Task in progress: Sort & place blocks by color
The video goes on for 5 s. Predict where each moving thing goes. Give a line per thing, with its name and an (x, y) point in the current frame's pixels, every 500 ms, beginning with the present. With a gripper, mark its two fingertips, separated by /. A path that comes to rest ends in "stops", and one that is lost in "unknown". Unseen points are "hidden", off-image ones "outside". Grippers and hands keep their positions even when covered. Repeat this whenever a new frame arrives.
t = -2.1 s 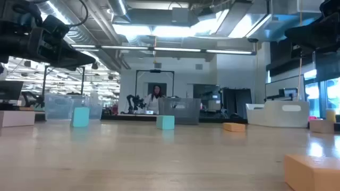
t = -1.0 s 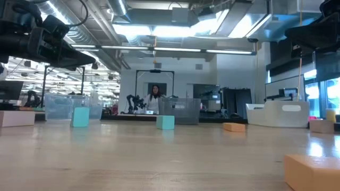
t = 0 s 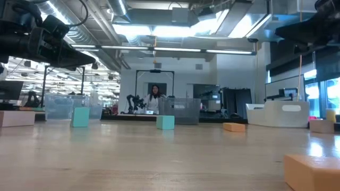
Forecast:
robot's left gripper: (94, 59)/(94, 59) (94, 60)/(94, 60) (95, 60)/(95, 60) (95, 34)/(95, 34) (99, 24)/(99, 24) (111, 18)/(111, 18) stops
robot's right gripper: (274, 31)/(274, 31) (271, 31)/(271, 31) (295, 34)/(294, 37) (292, 53)/(306, 59) (297, 69)/(312, 69) (323, 99)/outside (305, 108)/(322, 107) (227, 92)/(238, 100) (220, 105)/(231, 114) (220, 102)/(230, 112) (221, 96)/(230, 102)

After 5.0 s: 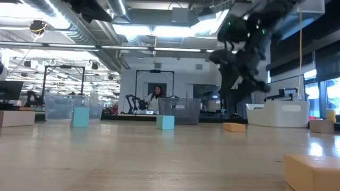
robot's right gripper: (221, 96)/(230, 102) (238, 78)/(249, 79) (208, 85)/(221, 88) (207, 82)/(221, 87) (216, 87)/(230, 89) (220, 104)/(234, 104) (224, 112)/(239, 111) (222, 116)/(236, 115) (222, 116)/(236, 115) (218, 129)/(233, 129) (221, 134)/(236, 134)

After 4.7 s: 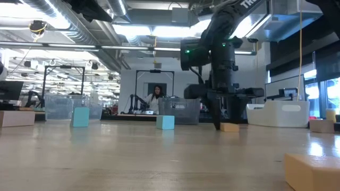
small flat orange block: (229, 127) (233, 127) (242, 116) (252, 101) (265, 73) (268, 67) hidden hidden hidden hidden hidden
robot's left gripper: (112, 19)/(112, 19) (112, 19)/(112, 19) (112, 20)/(112, 20) (111, 20)/(111, 20) (111, 20)/(111, 20) (116, 24)/(116, 24) (118, 26)/(118, 26) (120, 23)/(120, 23) (120, 23)/(120, 23) (120, 23)/(120, 23) (109, 30)/(109, 30)
robot's right gripper: (219, 131)/(234, 131) (223, 134)/(234, 134) (226, 127)/(235, 126) (241, 102)/(248, 100) (254, 74)/(260, 72) (256, 72)/(263, 70) (261, 94)/(268, 92) (265, 108)/(272, 106) (262, 108)/(271, 106) (235, 75)/(242, 76) (221, 18)/(226, 23)

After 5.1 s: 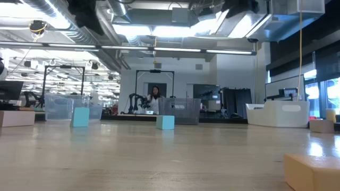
robot's left gripper: (103, 33)/(103, 33) (75, 38)/(75, 38) (73, 38)/(73, 38) (73, 38)/(73, 38) (61, 41)/(62, 41) (66, 47)/(76, 42) (75, 55)/(86, 50) (83, 66)/(88, 61) (85, 82)/(89, 84) (77, 94)/(81, 98) (79, 108)/(83, 113)
robot's right gripper: (221, 12)/(225, 17) outside outside outside outside outside outside outside outside stops

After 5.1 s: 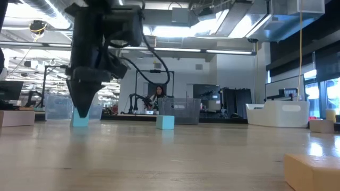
tall teal block: (80, 117) (80, 117) (84, 117) (89, 117) (101, 100) (116, 93) (131, 90) (160, 81) (174, 92) hidden hidden
robot's left gripper: (79, 112)/(83, 117) (80, 122)/(84, 128) (84, 123)/(86, 126) (84, 120)/(86, 122) (102, 95)/(103, 96) (116, 87)/(116, 87) (132, 77)/(132, 77) (164, 58)/(164, 58) (173, 93)/(173, 93) (173, 104)/(173, 104) (174, 102)/(176, 102)

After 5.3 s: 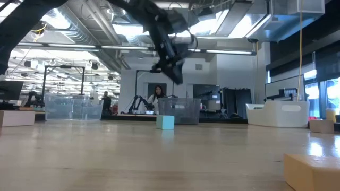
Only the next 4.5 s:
robot's left gripper: (180, 82)/(182, 81) (164, 49)/(165, 48) (126, 3)/outside outside outside outside outside stops
robot's right gripper: outside outside outside (208, 14)/(201, 20) (180, 65)/(172, 66) (166, 108)/(158, 104) (167, 112)/(160, 110) (171, 113)/(163, 112) (169, 120)/(161, 118) (167, 128)/(162, 127)

